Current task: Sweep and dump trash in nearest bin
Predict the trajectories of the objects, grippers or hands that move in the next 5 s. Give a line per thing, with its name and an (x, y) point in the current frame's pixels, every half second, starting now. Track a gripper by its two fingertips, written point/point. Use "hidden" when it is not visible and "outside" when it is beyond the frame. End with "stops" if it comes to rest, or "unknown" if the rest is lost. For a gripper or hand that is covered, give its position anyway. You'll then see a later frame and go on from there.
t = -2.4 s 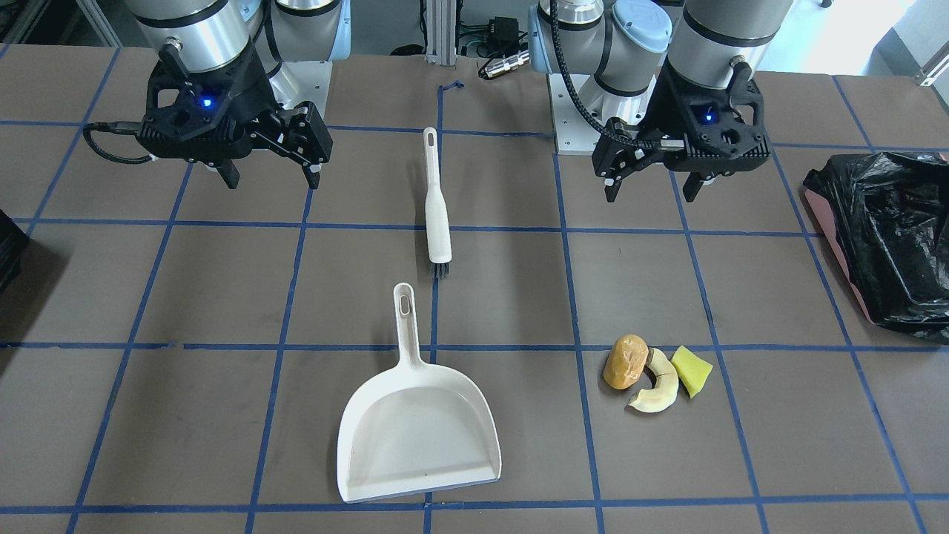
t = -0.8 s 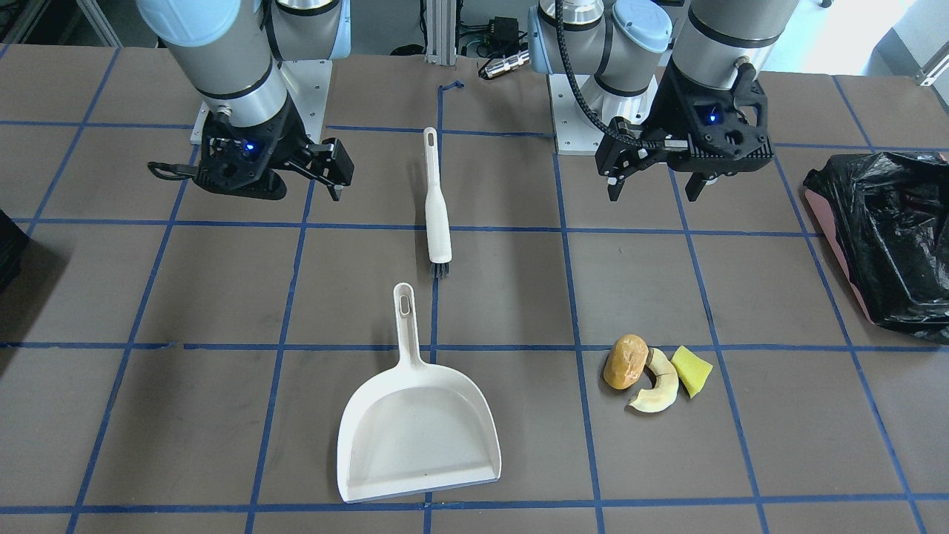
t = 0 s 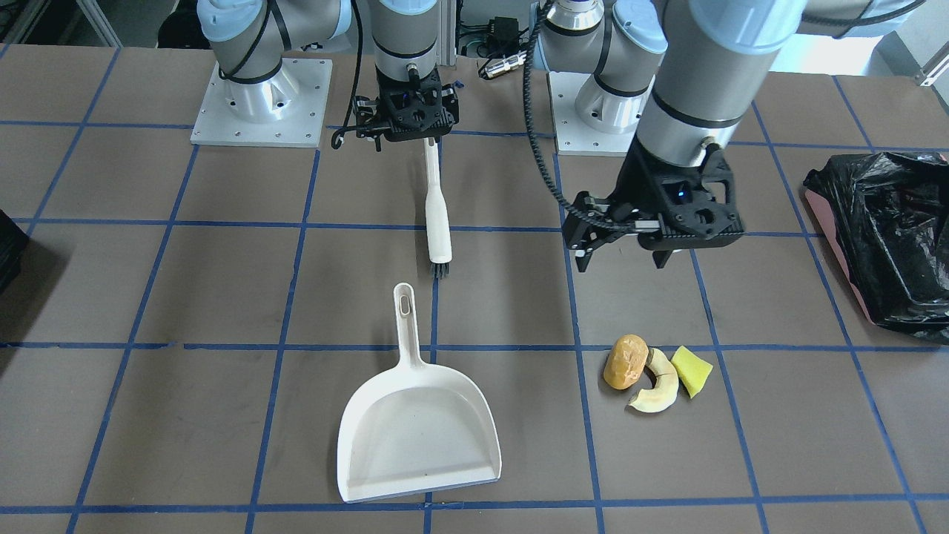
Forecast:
white dustpan: (417, 421) (417, 421) (417, 421) (417, 421) (417, 421) (417, 421) (413, 424) (405, 429) (397, 434) (543, 442) (704, 450)
robot's left gripper: (652, 262)/(582, 265) (533, 286)/(463, 287) (457, 303)/(392, 306) (436, 331)/(376, 332) (433, 323)/(377, 322) (426, 318)/(378, 317) (422, 315)/(386, 314) (411, 309)/(391, 308) (417, 316)/(396, 314) (540, 361)/(515, 356) (748, 354)/(722, 344)
robot's right gripper: (432, 142)/(379, 149) (443, 144)/(396, 153) (447, 144)/(402, 152) (460, 147)/(417, 156) (457, 149)/(413, 156) (456, 150)/(411, 155) (452, 152)/(413, 157) (440, 156)/(425, 157) stops

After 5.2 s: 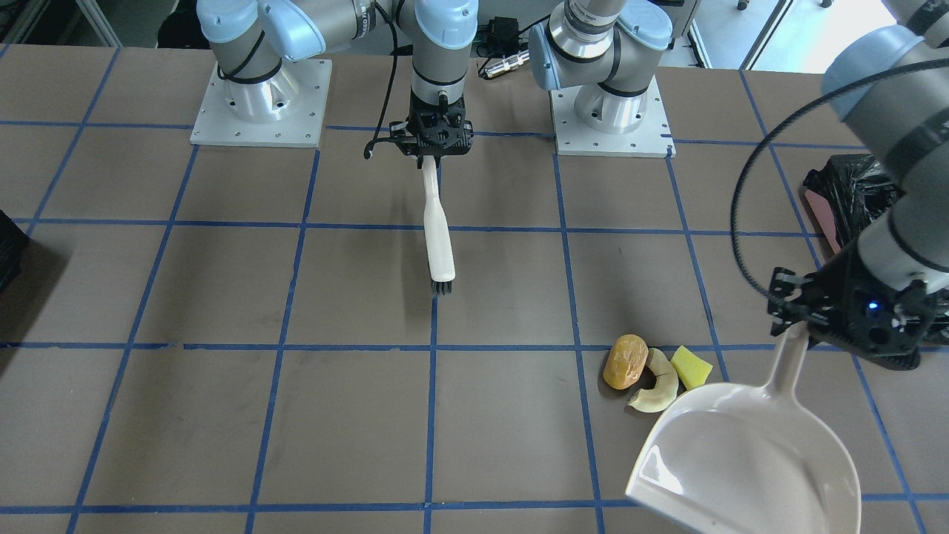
white hand brush: (436, 223) (429, 238) (480, 269) (535, 297) (577, 314) (590, 319) (588, 318) (609, 323) (645, 327) (673, 325) (685, 315)
white dustpan: (753, 452) (802, 385) (796, 363) (785, 353) (782, 359) (778, 363) stops
brown bread roll: (626, 360) (626, 360) (626, 360) (626, 360) (626, 360) (626, 360) (626, 360) (637, 361) (674, 362) (706, 359) (732, 346)
pale curved peel: (658, 383) (658, 383) (658, 383) (658, 383) (658, 383) (658, 383) (658, 383) (665, 385) (686, 393) (705, 399) (720, 405)
yellow-green sponge piece: (691, 371) (691, 371) (691, 371) (691, 371) (691, 371) (691, 371) (691, 371) (700, 372) (730, 376) (755, 376) (772, 370)
robot's left gripper: (797, 343)/(771, 332) (892, 306)/(873, 289) (904, 317)/(893, 298) (890, 340)/(882, 322) (880, 351)/(872, 332) (878, 357)/(870, 338) (876, 358)/(868, 339) stops
robot's right gripper: (433, 166)/(418, 166) (429, 175)/(414, 175) (470, 199)/(454, 197) (550, 228)/(535, 226) (609, 252)/(594, 249) (611, 256)/(597, 250) (629, 268)/(616, 260) (641, 270)/(627, 263) (654, 260)/(639, 257) (661, 250)/(646, 254) (646, 250)/(636, 259)

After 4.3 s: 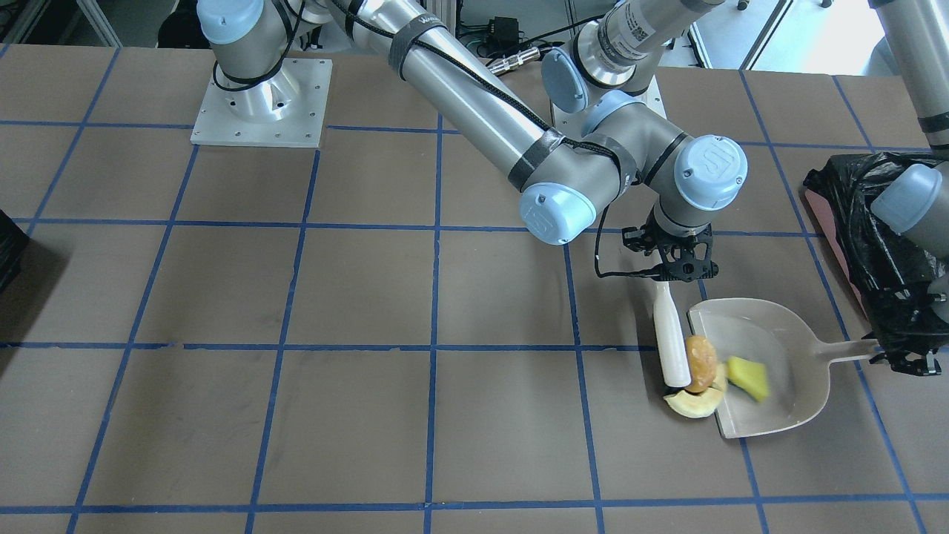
white hand brush: (669, 329) (681, 319) (693, 308) (678, 317) (656, 333) (629, 322) (601, 306) (546, 287) (487, 267) (433, 249) (434, 248)
white dustpan: (774, 363) (774, 363) (774, 363) (773, 363) (773, 363) (819, 343) (875, 318) (903, 270) (927, 219) (948, 171) (948, 165)
brown bread roll: (697, 363) (723, 351) (749, 338) (754, 334) (753, 333) (796, 310) (849, 284) (883, 240) (913, 193) (940, 153) (918, 193)
pale curved peel: (700, 398) (715, 403) (729, 408) (734, 409) (737, 408) (797, 389) (870, 366) hidden hidden hidden hidden
yellow-green sponge piece: (749, 378) (766, 372) (783, 366) (787, 364) (787, 364) (836, 341) (894, 314) hidden hidden hidden hidden
robot's left gripper: (871, 361)/(864, 343) (872, 362)/(865, 344) (871, 362)/(864, 344) (871, 363)/(864, 344) (867, 360)/(858, 341) (885, 343)/(873, 325) outside/(945, 277) outside outside outside outside
robot's right gripper: (660, 253)/(645, 254) (652, 250)/(641, 259) (648, 240)/(635, 248) (651, 233)/(635, 235) (662, 258)/(647, 256) (664, 261)/(648, 259) (619, 241)/(603, 238) (517, 210)/(502, 208) (450, 198)/(436, 196) (440, 194)/(426, 193) (438, 192)/(424, 191)

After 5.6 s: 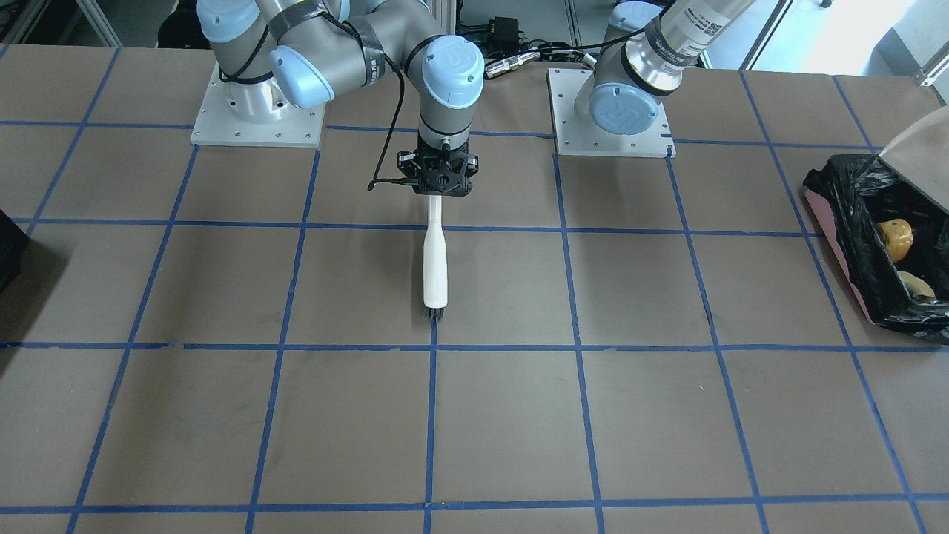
white dustpan: (948, 157) (948, 150) (948, 142) (948, 136) hidden hidden hidden hidden hidden (878, 383) (774, 423)
brown bread roll: (893, 239) (885, 238) (877, 237) stops
robot's left gripper: outside outside outside outside outside outside outside outside outside outside (861, 331)/(832, 321)
robot's right gripper: (439, 191)/(425, 190) (440, 191)/(426, 190) (440, 192)/(426, 191) (440, 193)/(426, 192) (442, 194)/(424, 193) (453, 194)/(415, 192) (456, 195)/(415, 192) (458, 197)/(416, 194) (478, 188)/(421, 188) (476, 170)/(408, 173) (364, 180)/(291, 184)

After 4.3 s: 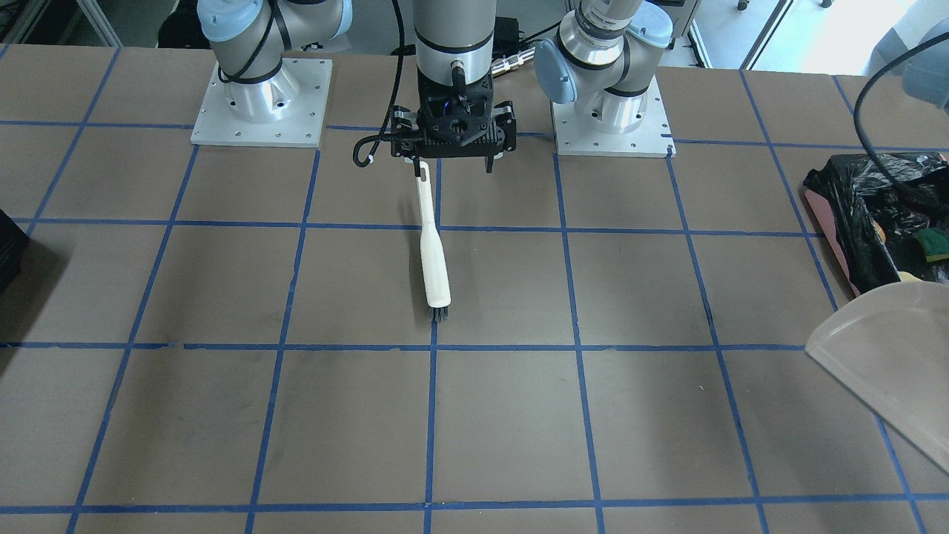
white dustpan: (916, 368) (812, 408) (706, 445) (570, 414) (499, 418) (458, 422) (438, 422) (418, 423) (416, 419) stops
robot's left gripper: outside (913, 322)/(883, 310) (742, 324)/(716, 317) (601, 294)/(578, 289) (527, 294)/(505, 289) (483, 316)/(462, 312) (457, 317)/(436, 314) (447, 314)/(427, 311) (437, 309)/(417, 307) (435, 306)/(414, 304) (448, 302)/(397, 297)
robot's right gripper: (484, 171)/(419, 174) (412, 181)/(339, 185) (316, 160)/(248, 164) (292, 165)/(215, 168) (278, 172)/(200, 173) stops

